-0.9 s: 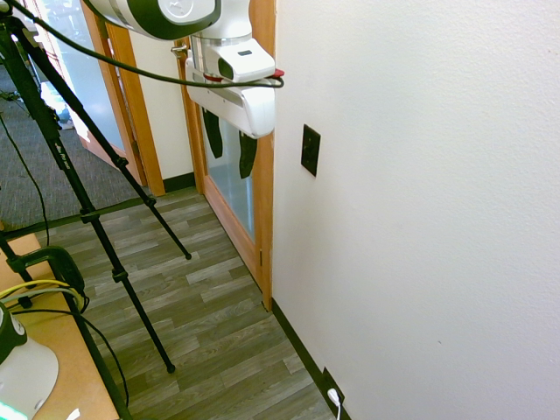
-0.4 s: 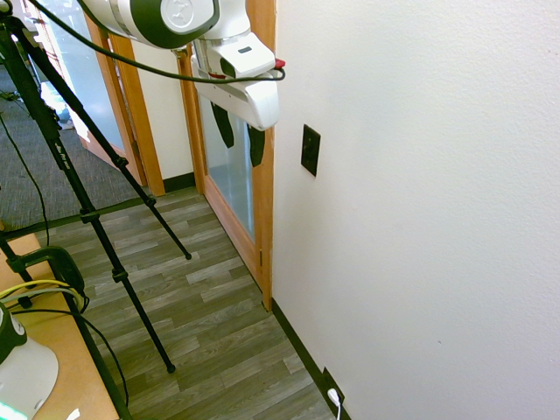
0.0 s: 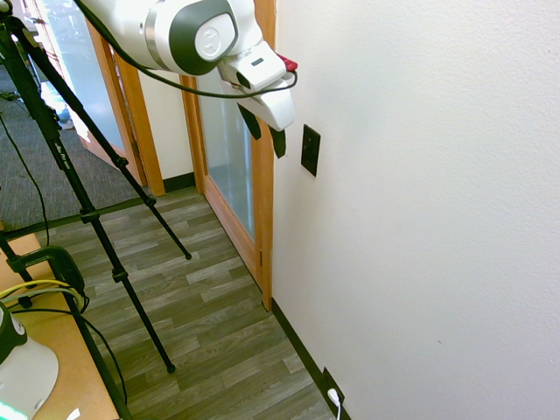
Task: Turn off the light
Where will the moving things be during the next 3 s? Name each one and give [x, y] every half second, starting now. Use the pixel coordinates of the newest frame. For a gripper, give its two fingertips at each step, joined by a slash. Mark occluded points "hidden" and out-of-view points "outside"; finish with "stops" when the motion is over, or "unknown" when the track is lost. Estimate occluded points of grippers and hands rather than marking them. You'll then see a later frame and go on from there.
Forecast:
gripper: [282, 153]/[261, 137] [305, 148]/[287, 134] [310, 146]/[293, 133] [312, 145]/[298, 134] [308, 143]/[303, 138] [307, 142]/[307, 142] [306, 149]/[306, 149]

